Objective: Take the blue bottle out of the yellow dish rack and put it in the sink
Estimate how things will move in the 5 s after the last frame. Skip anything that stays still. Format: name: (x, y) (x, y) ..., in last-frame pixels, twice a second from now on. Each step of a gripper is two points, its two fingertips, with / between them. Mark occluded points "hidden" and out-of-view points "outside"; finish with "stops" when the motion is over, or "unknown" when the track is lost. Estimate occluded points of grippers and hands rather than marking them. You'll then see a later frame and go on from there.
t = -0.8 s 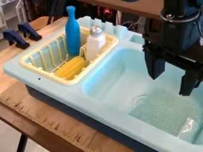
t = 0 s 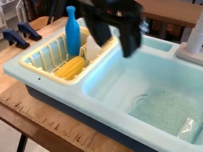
blue bottle: (73, 33) (73, 33) (73, 33) (73, 33) (73, 33) (73, 33) (72, 33) (71, 29) (81, 25) (112, 39) (142, 53)
black robot gripper: (101, 46)/(127, 57) outside outside outside (61, 11)/(81, 14) (61, 16)/(80, 20) (62, 21)/(77, 24) (61, 15)/(71, 18) (74, 9)/(83, 12) (105, 23)/(116, 27) (137, 38)/(149, 42)

